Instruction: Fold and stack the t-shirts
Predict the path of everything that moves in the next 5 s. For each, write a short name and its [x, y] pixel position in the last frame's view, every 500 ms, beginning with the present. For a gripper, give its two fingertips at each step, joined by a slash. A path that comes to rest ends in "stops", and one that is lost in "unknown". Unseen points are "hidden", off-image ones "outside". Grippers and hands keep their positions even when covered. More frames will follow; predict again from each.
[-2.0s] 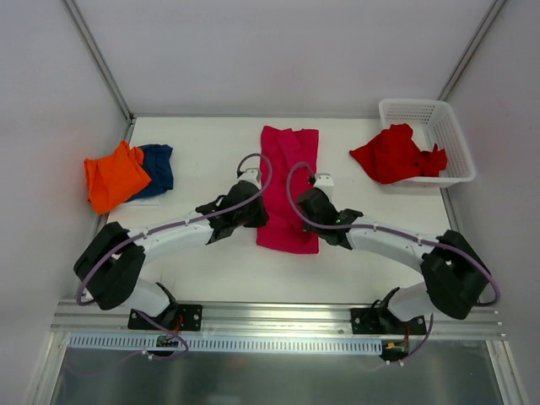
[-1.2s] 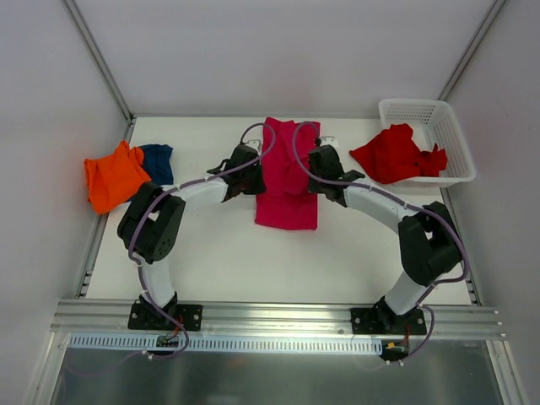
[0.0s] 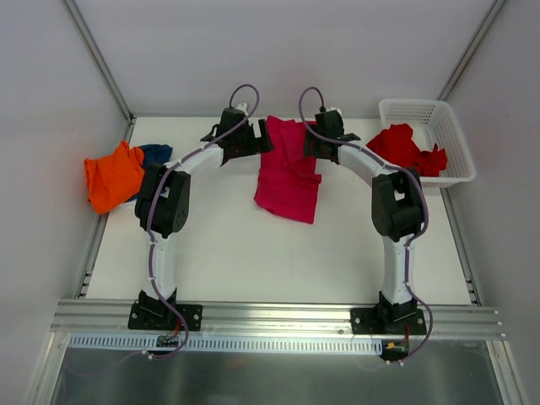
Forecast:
robot's left gripper: [251, 152]/[274, 148] [264, 173]/[264, 173] [276, 193]/[277, 193] [276, 198]/[277, 198] [274, 195]/[274, 195] [272, 195]/[273, 195] [268, 200]/[268, 200] stops
robot's right gripper: [308, 152]/[327, 154] [309, 179]/[309, 179] [298, 198]/[298, 198] [292, 193]/[292, 193] [290, 181]/[290, 181] [288, 176]/[288, 176] [301, 140]/[301, 140] [302, 167]/[302, 167] [289, 188]/[289, 188] [282, 184]/[282, 184] [278, 177]/[278, 177]

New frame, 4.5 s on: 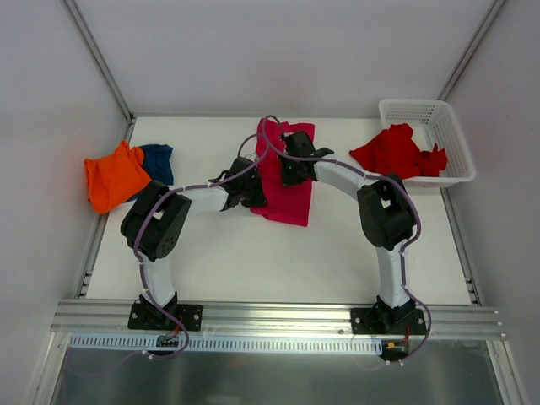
robot's left gripper: [266, 202]/[267, 202] [266, 203]/[266, 203] [260, 206]/[261, 206] [255, 209]/[256, 209] [245, 214]/[246, 214] [242, 204]/[242, 204] [244, 199]/[244, 199] [252, 197]/[252, 197] [253, 208]/[254, 208] [252, 219]/[252, 219] [253, 220]/[254, 220]
robot's right gripper: [283, 185]/[283, 185] [278, 178]/[278, 178] [309, 133]/[309, 133] [303, 163]/[303, 163] [279, 208]/[279, 208] [260, 196]/[260, 196] [260, 201]/[260, 201] stops

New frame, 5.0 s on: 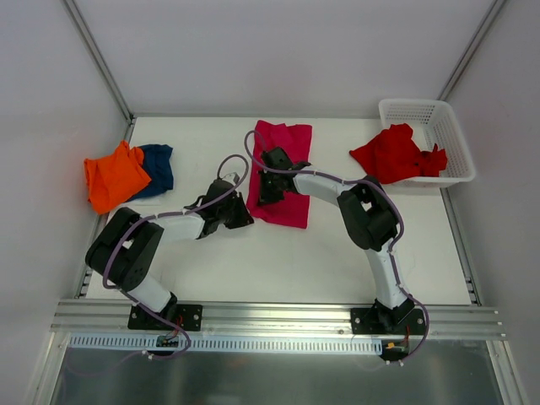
robot's left gripper: [253, 220]/[253, 220] [258, 210]/[258, 210] [253, 187]/[253, 187] [246, 196]/[247, 196] [248, 197]/[248, 197] [249, 202]/[250, 202] [253, 200]/[253, 200] [254, 208]/[254, 208] [251, 224]/[252, 224] [255, 208]/[256, 208] [261, 209]/[262, 209]

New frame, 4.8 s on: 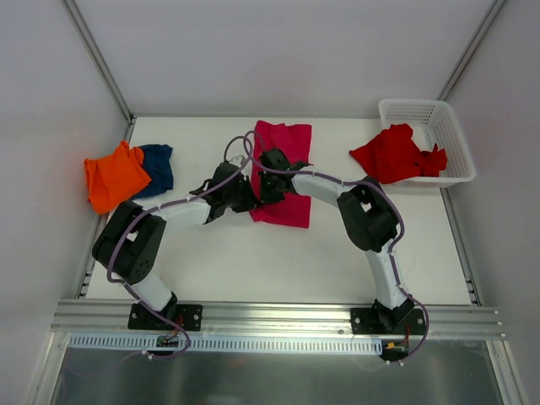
magenta t-shirt: [281, 175] [281, 175] [285, 177] [287, 178] [287, 178] [287, 178] [287, 178] [287, 178] [287, 180] [285, 189] [288, 208]
robot's left gripper: [260, 204]/[261, 204] [253, 215]/[254, 214] [242, 221]/[242, 221] [237, 226]/[254, 224] [253, 232]/[269, 230] [263, 226]/[277, 223] [267, 224]/[280, 220] [272, 225]/[275, 224] [273, 225]/[274, 225] [268, 235]/[269, 235] [265, 259]/[266, 259]
robot's right gripper: [262, 205]/[262, 205] [262, 204]/[262, 204] [270, 208]/[271, 208] [302, 208]/[318, 207] [317, 231]/[331, 232] [324, 225]/[336, 230] [315, 213]/[324, 219] [315, 213]/[324, 219] [320, 221]/[322, 222] [319, 233]/[319, 233] [331, 255]/[331, 255]

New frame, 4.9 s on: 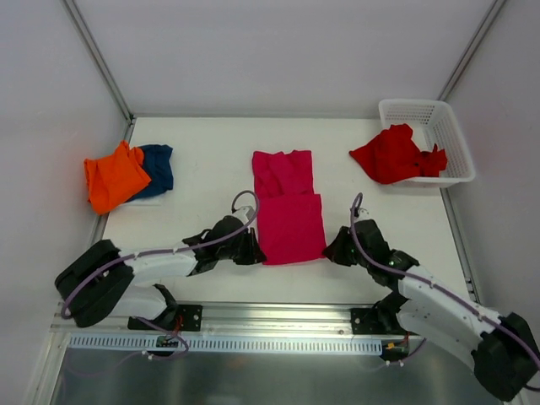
magenta t-shirt: [288, 208] [287, 206] [287, 203] [287, 192] [288, 175] [285, 150] [283, 134] [283, 134] [283, 136] [282, 152] [294, 197]
robot's left gripper: [265, 257]/[266, 257] [262, 259]/[263, 259] [261, 235]/[261, 235] [258, 196]/[259, 196] [263, 174]/[264, 174] [260, 145]/[261, 145] [238, 131]/[262, 124] [272, 120]/[273, 120] [277, 148]/[277, 147] [274, 164]/[275, 163] [281, 212]/[281, 212]
robot's right gripper: [325, 251]/[325, 251] [334, 261]/[334, 261] [322, 223]/[322, 223] [317, 187]/[317, 187] [312, 158]/[312, 158] [311, 139]/[311, 139] [292, 116]/[315, 119] [297, 122]/[298, 122] [288, 133]/[288, 133] [289, 169]/[289, 169] [297, 221]/[297, 221]

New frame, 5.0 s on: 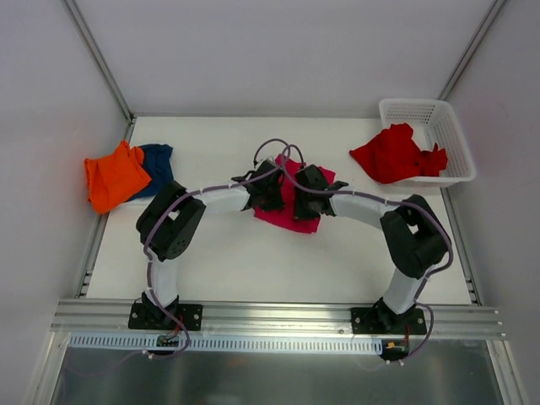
magenta t-shirt: [294, 195] [284, 220] [273, 245] [273, 246] [273, 246] [273, 246] [270, 232] [267, 218] [265, 206] [263, 189] [262, 178]
robot's left gripper: [281, 209]/[282, 209] [274, 248]/[275, 248] [243, 245]/[271, 244] [222, 239]/[250, 238] [233, 238]/[259, 238] [247, 242]/[248, 242] [240, 226]/[241, 226] [233, 213]/[233, 213] [234, 194]/[235, 194] [234, 161]/[260, 156] [226, 169]/[254, 166]
robot's right gripper: [296, 218]/[296, 218] [295, 254]/[295, 254] [284, 252]/[307, 248] [301, 228]/[326, 225] [283, 229]/[305, 225] [293, 231]/[293, 231] [294, 221]/[294, 221] [282, 198]/[282, 198] [285, 188]/[285, 188] [273, 160]/[295, 158] [279, 161]/[304, 160]

